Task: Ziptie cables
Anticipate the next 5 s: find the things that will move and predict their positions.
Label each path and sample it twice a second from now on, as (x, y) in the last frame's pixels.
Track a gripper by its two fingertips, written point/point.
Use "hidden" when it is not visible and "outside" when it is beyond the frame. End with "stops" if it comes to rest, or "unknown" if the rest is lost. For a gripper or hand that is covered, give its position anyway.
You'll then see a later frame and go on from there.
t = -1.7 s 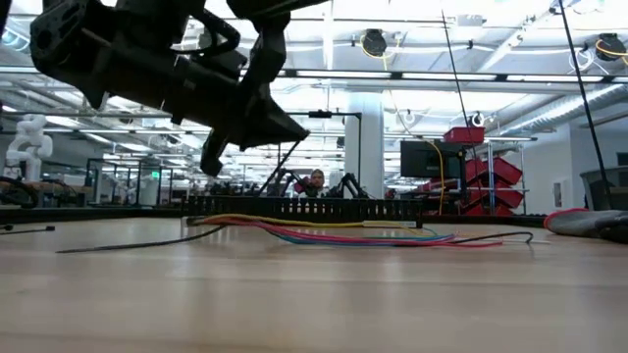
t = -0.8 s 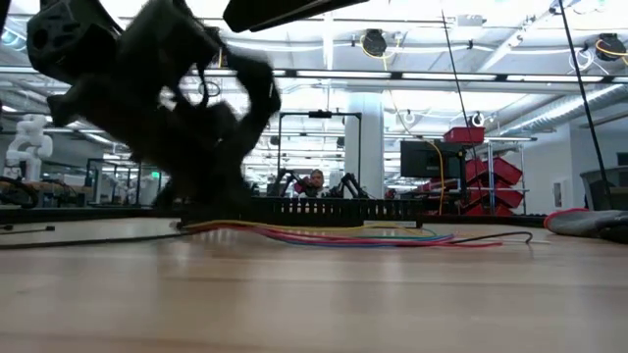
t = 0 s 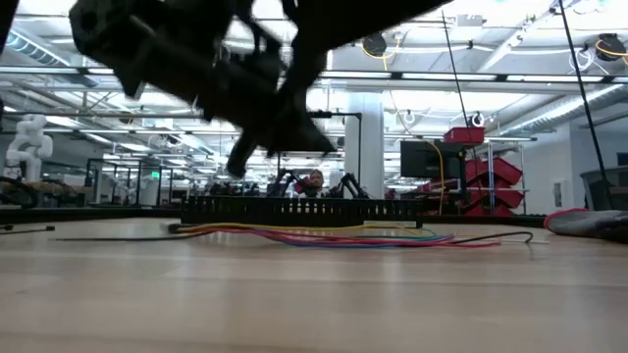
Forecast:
black zip tie: (186, 237) (205, 238) (218, 239) (218, 239) (218, 239) (218, 239) (234, 242) (269, 245) (311, 245) (270, 242) (229, 238)
robot's left gripper: (334, 155)/(334, 155) (295, 223)/(295, 223) (295, 221)/(295, 221) (296, 221)/(296, 221) (296, 221)/(296, 221) (296, 221)/(296, 221) (294, 229)/(294, 229) (295, 229)/(295, 229) (296, 230)/(296, 230) (311, 213)/(311, 213) (309, 208)/(309, 208)
robot's right gripper: (294, 58)/(305, 56) (216, 119)/(229, 113) (107, 135)/(123, 135) (37, 239)/(66, 218) outside/(10, 237) (40, 275)/(62, 253) (50, 291)/(50, 291) (216, 271)/(216, 271) (349, 274)/(349, 274) (381, 205)/(381, 205) (400, 157)/(396, 154)

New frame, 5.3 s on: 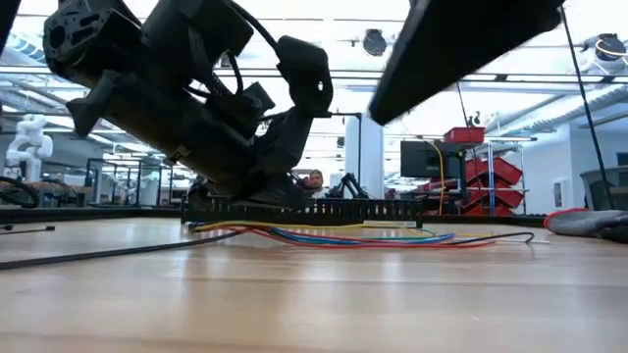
black zip tie: (221, 237) (211, 239) (196, 238) (193, 238) (191, 237) (204, 239) (209, 239) (226, 242) (259, 243) (280, 244) (279, 244)
robot's left gripper: (303, 203)/(303, 203) (282, 210)/(282, 210) (257, 222)/(257, 222) (255, 231)/(255, 231) (291, 209)/(291, 209) (310, 180)/(310, 180) (310, 184)/(310, 184) (312, 182)/(312, 182) (319, 192)/(319, 192) (304, 206)/(304, 206) (270, 207)/(270, 207)
robot's right gripper: (374, 122)/(373, 118) (154, 129)/(167, 132) (161, 158)/(173, 159) (53, 230)/(97, 216) outside/(52, 103) (106, 150)/(130, 144) (117, 223)/(118, 223) (165, 278)/(165, 278) (340, 293)/(340, 293) (366, 275)/(366, 275) (333, 224)/(333, 224)

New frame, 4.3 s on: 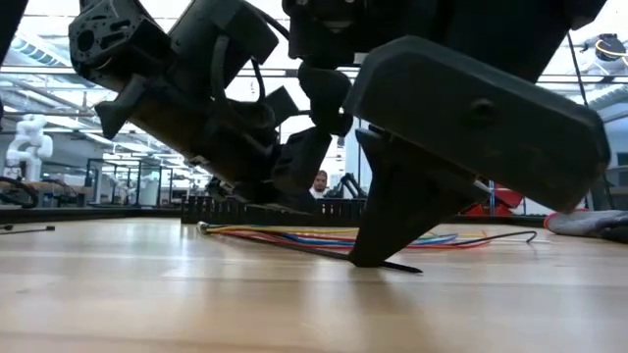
black zip tie: (281, 244) (279, 244) (278, 244) (276, 245) (272, 247) (264, 248) stops
multicolored wire bundle: (356, 236) (356, 236) (356, 236) (353, 237) (344, 237) stops
robot's left gripper: (317, 208)/(317, 208) (282, 191)/(282, 191) (245, 228)/(245, 228) (215, 235)/(215, 235) (178, 233)/(178, 233) (179, 188)/(179, 188) (151, 207)/(151, 207) (159, 223)/(159, 223) (186, 228)/(186, 228) (161, 210)/(161, 210) (148, 227)/(148, 227)
robot's right gripper: (380, 285)/(380, 285) (338, 237)/(338, 237) (339, 215)/(339, 215) (357, 214)/(357, 214) (358, 212)/(358, 212) (358, 207)/(358, 207) (380, 197)/(380, 197) (407, 188)/(407, 188) (424, 182)/(424, 182) stops

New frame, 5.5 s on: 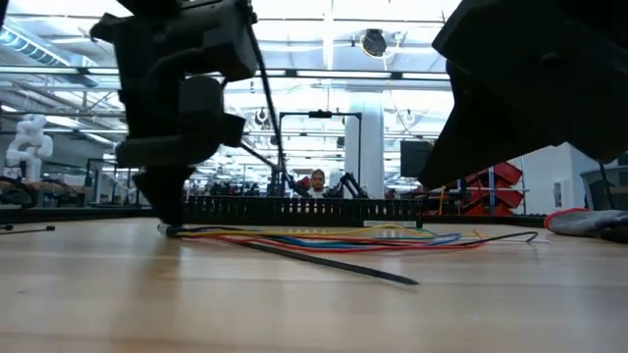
black zip tie: (261, 248) (257, 249) (250, 249) (250, 249) (251, 249) (254, 249) (257, 249) (263, 248) (278, 248) (282, 247) (289, 246)
robot's left gripper: (183, 237)/(183, 237) (260, 216)/(260, 216) (225, 218)/(225, 218) (227, 189)/(227, 189) (221, 172)/(221, 171) (227, 200)/(229, 194) (226, 201)/(230, 195) (230, 193)/(236, 188) (227, 196)/(234, 193) (226, 174)/(232, 164) (225, 169)/(226, 159)
robot's right gripper: (426, 181)/(426, 181) (420, 181)/(420, 181) (352, 167)/(363, 160) (331, 170)/(338, 169) (320, 210)/(327, 214) (304, 207)/(324, 220) (284, 236)/(301, 246) (293, 251)/(301, 255) (294, 259)/(294, 259) (288, 215)/(288, 215) (262, 185)/(262, 185)

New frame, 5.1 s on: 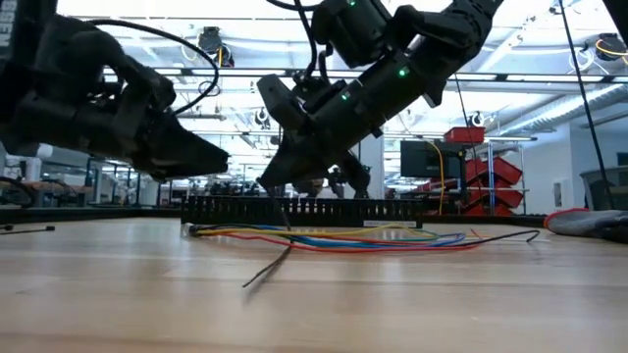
black zip tie: (290, 245) (291, 244) (291, 244) (291, 244) (291, 244) (292, 244) (294, 244) (296, 246) (298, 247) (301, 247) (305, 249)
robot's left gripper: (227, 167)/(226, 158) (248, 199)/(247, 196) (268, 183)/(268, 174) (267, 181)/(267, 178) (267, 180)/(267, 179) (267, 180)/(267, 180) (266, 185)/(266, 185) (268, 204)/(268, 204) (281, 215)/(281, 215) (276, 226)/(276, 226) (274, 229)/(274, 229)
robot's right gripper: (263, 182)/(263, 182) (259, 175)/(259, 175) (254, 166)/(254, 166) (255, 165)/(255, 165) (255, 165)/(255, 165) (254, 167)/(254, 167) (261, 168)/(270, 171) (300, 157)/(308, 149) (428, 194)/(420, 190) (422, 343)/(402, 313) (402, 315)/(389, 275)

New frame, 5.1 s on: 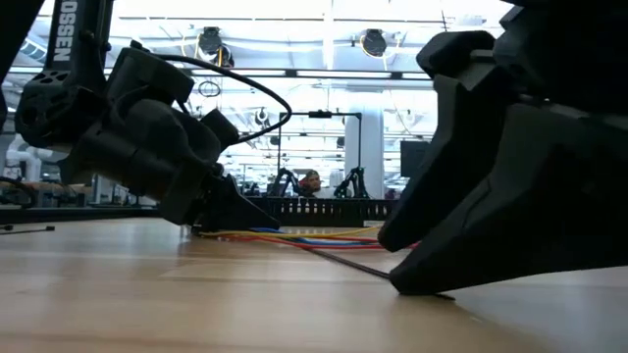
black zip tie: (306, 249) (305, 248) (304, 248) (305, 248) (306, 248) (306, 248) (315, 249) (330, 250) (347, 250) stops
robot's left gripper: (274, 229)/(274, 229) (274, 230)/(274, 230) (274, 230)/(274, 230) (274, 230)/(274, 230) (274, 230)/(274, 230) (275, 230)/(275, 230) (275, 230)/(275, 230) (274, 232)/(274, 232) (278, 231)/(278, 231) (293, 236)/(293, 236) (292, 237)/(292, 237)
robot's right gripper: (414, 307)/(398, 267) (583, 350)/(517, 287) outside/(408, 319) (417, 311)/(408, 276) (441, 336)/(427, 297) outside/(424, 317) (409, 300)/(400, 268) (474, 293)/(463, 264) (484, 171)/(474, 151) (587, 320)/(555, 282) outside/(514, 318)

